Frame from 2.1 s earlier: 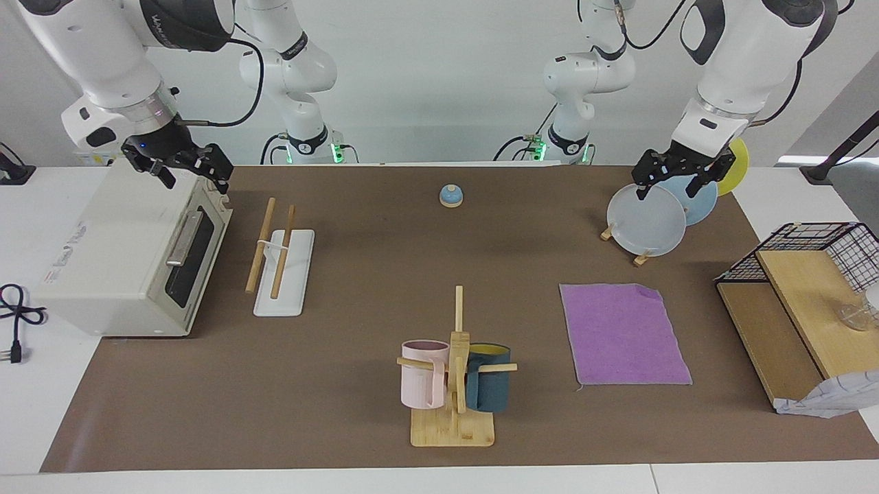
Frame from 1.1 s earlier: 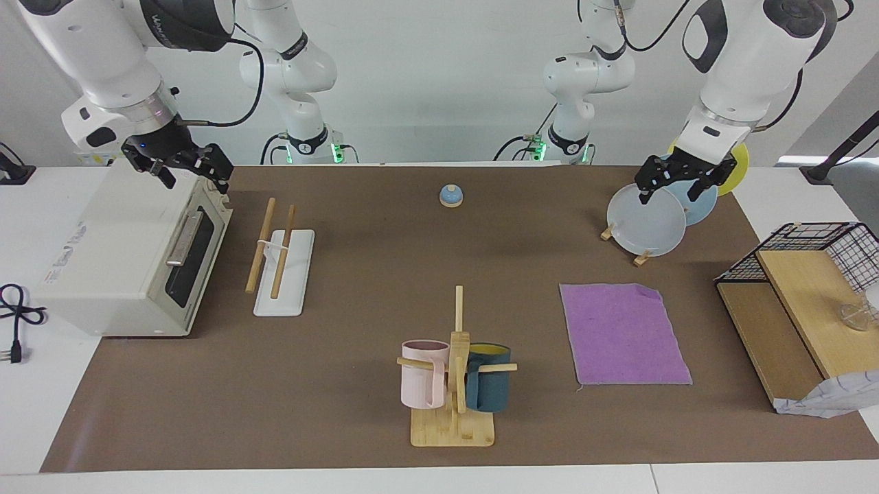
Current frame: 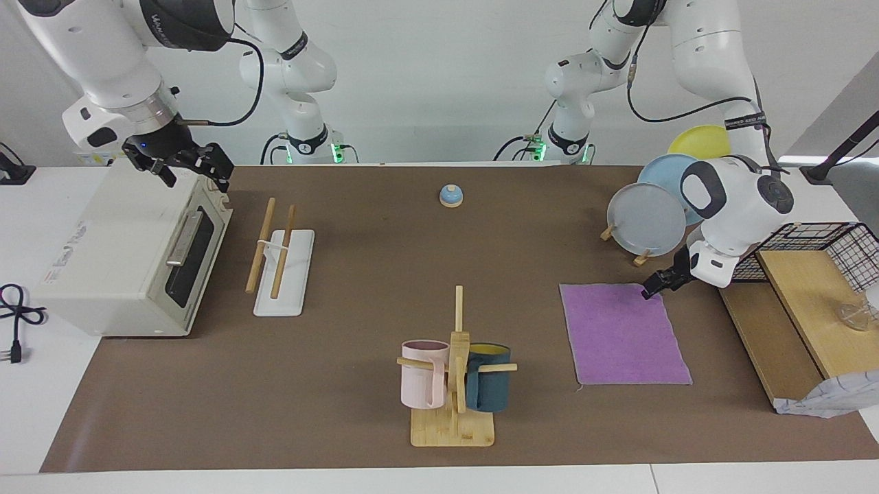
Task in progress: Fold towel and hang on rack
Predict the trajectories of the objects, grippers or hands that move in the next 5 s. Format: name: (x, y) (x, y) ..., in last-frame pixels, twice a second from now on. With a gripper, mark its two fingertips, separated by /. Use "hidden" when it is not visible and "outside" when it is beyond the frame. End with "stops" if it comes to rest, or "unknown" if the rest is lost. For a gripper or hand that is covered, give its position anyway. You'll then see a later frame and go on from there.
purple and grey towel: (624, 333) (624, 333) (624, 333) (624, 333) (624, 333) (621, 332) (607, 328) (578, 323) stops
robot's left gripper: (646, 297)/(672, 289) (649, 304)/(670, 296) (654, 306)/(669, 300) (650, 303)/(663, 298) (655, 300)/(655, 299) (660, 299)/(660, 299) (595, 282)/(596, 282) (540, 284)/(541, 284) (541, 284)/(561, 284) (560, 286)/(593, 283) (557, 289)/(582, 284)
robot's right gripper: (174, 183)/(223, 188) (180, 177)/(229, 181) (202, 186)/(253, 186) (211, 192)/(260, 191) (213, 194)/(262, 192) (215, 192)/(263, 190) (217, 183)/(265, 182) (218, 178)/(265, 176) (218, 178)/(265, 176) (233, 177)/(278, 174) (268, 171)/(307, 172)

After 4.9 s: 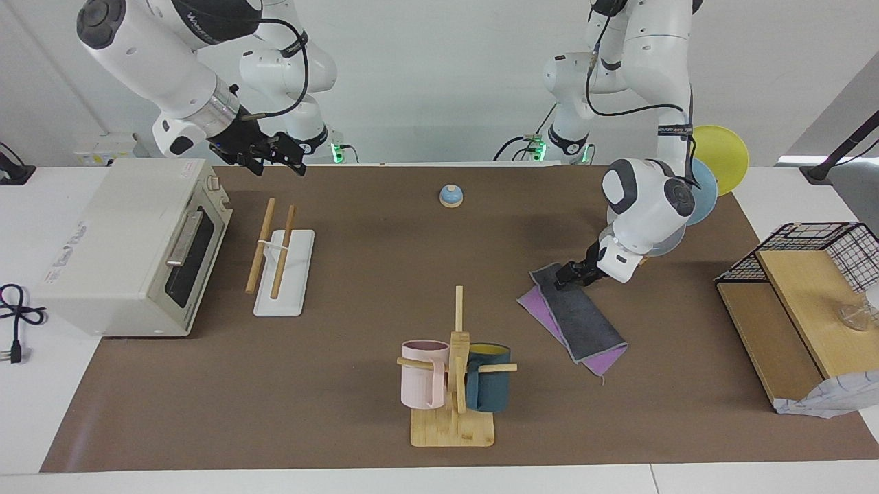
purple and grey towel: (574, 320) (574, 320) (574, 320) (574, 320) (576, 312) (557, 272) (511, 239) (486, 225) stops
robot's left gripper: (558, 289)/(584, 285) (555, 286)/(575, 283) (559, 285)/(568, 283) (563, 283)/(564, 283) (570, 277)/(570, 277) (566, 254)/(567, 254) (518, 219)/(518, 218) (493, 202)/(493, 201) (489, 199)/(489, 198) stops
robot's right gripper: (263, 172)/(302, 172) (287, 169)/(319, 175) (298, 170)/(325, 179) (320, 170)/(347, 180) (355, 178)/(375, 195) (385, 172)/(396, 197) (441, 163)/(451, 186) (461, 165)/(471, 190) (468, 177)/(477, 202) (470, 185)/(478, 203) (475, 198)/(475, 198)

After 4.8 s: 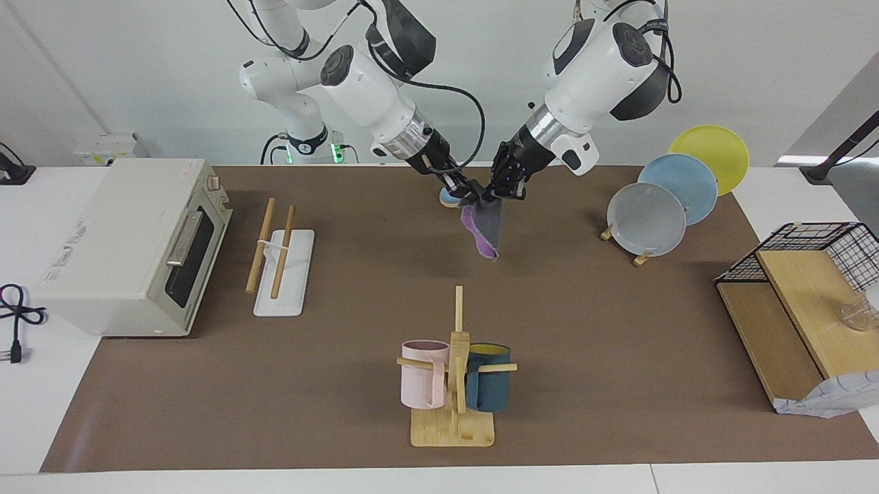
purple and grey towel: (482, 225) (479, 225) (474, 221) (388, 212) (329, 209) (300, 213) (282, 217) (270, 220) (261, 223) (258, 225) (269, 228)
robot's left gripper: (487, 198)/(486, 197) (485, 200)/(484, 194) (498, 215)/(500, 184) (579, 234)/(592, 211) (627, 233)/(658, 222) (655, 213)/(696, 208) (648, 198)/(691, 195) stops
robot's right gripper: (474, 196)/(476, 199) (473, 199)/(473, 199) (468, 189)/(468, 190) (381, 177)/(381, 177) (319, 184)/(320, 184) (278, 191)/(279, 190) (243, 205)/(244, 205) (228, 212)/(228, 212) (216, 220)/(217, 219) (210, 220)/(211, 220) (201, 222)/(219, 217)

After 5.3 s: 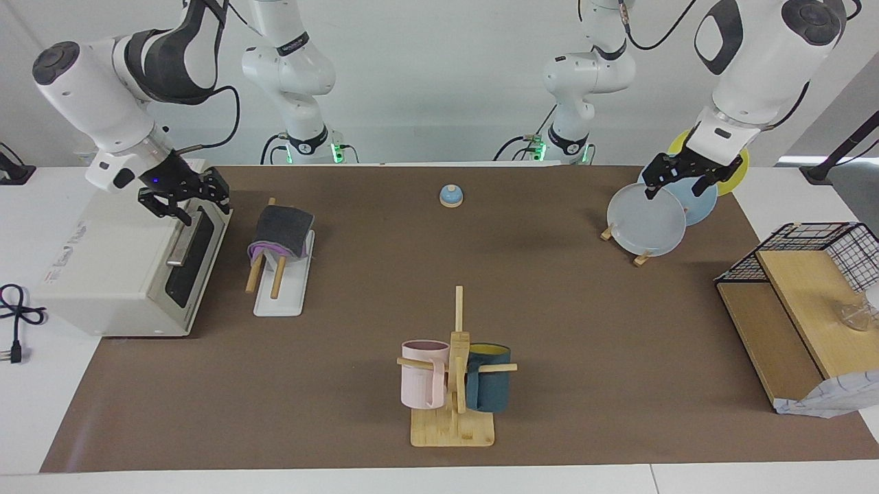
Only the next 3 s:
robot's right gripper: (191, 222)/(225, 212) (186, 211)/(231, 200) (195, 185)/(243, 181) (182, 198)/(233, 194) (183, 196)/(234, 193) (187, 189)/(239, 185) (193, 194)/(245, 189)

